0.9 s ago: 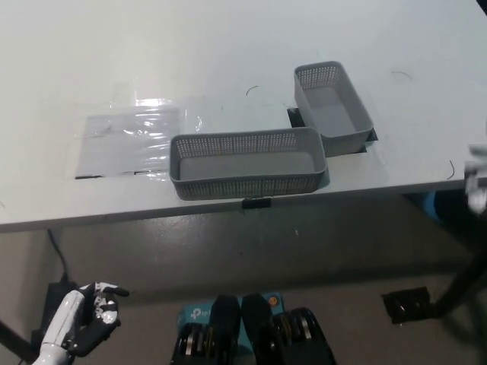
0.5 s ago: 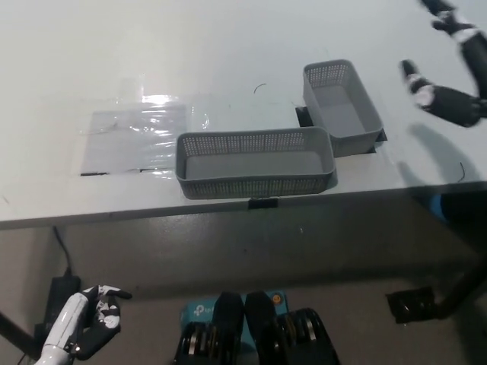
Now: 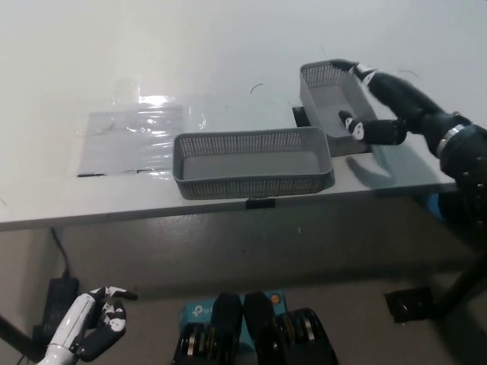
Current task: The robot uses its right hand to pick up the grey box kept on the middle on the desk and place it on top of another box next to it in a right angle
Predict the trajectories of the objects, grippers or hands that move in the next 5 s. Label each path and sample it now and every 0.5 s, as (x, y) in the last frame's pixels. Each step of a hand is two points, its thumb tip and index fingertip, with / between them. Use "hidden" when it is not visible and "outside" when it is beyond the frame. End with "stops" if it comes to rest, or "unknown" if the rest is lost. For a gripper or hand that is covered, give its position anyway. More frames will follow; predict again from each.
small grey perforated basket: (338, 108) (338, 108) (344, 100) (358, 109) (361, 108) (377, 78) (330, 26) (234, 92) (256, 125) (260, 144) (250, 151)
left robot hand: (107, 306)/(138, 297) (106, 300)/(136, 297) (107, 303)/(139, 300) (113, 300)/(143, 299) (114, 296)/(145, 296) (113, 298)/(144, 298) (115, 300)/(145, 300) (116, 302)/(144, 305) (119, 295)/(147, 295) stops
right robot hand: (342, 113)/(330, 62) (350, 151)/(333, 111) (351, 158)/(336, 124) (339, 158)/(328, 137) (338, 156)/(328, 139) (348, 125)/(343, 97) (304, 81)/(299, 37) (218, 139)/(207, 104) (241, 160)/(230, 136) (247, 179)/(235, 161) (238, 197)/(226, 180)

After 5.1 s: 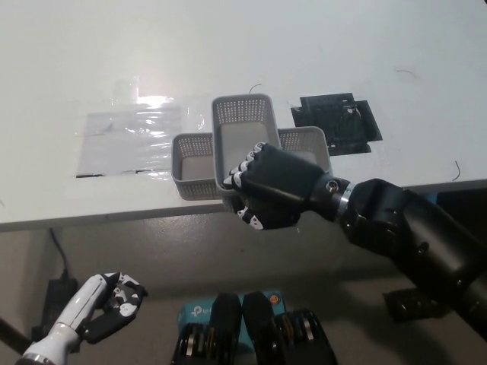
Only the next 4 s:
small grey perforated basket: (247, 152) (264, 139) (267, 134) (265, 131) (260, 134) (248, 144) (248, 138) stops
left robot hand: (119, 293)/(147, 294) (122, 296)/(150, 298) (123, 296)/(151, 299) (125, 298)/(150, 305) (124, 300)/(149, 308) (124, 307)/(148, 314) (124, 317)/(144, 323) (122, 320)/(141, 326) (119, 320)/(138, 327)
right robot hand: (236, 202)/(224, 185) (252, 190)/(239, 173) (254, 185)/(242, 167) (253, 184)/(239, 167) (257, 192)/(234, 166) (266, 203)/(223, 156) (272, 184)/(229, 136) (312, 181)/(264, 123) (377, 182)/(337, 115)

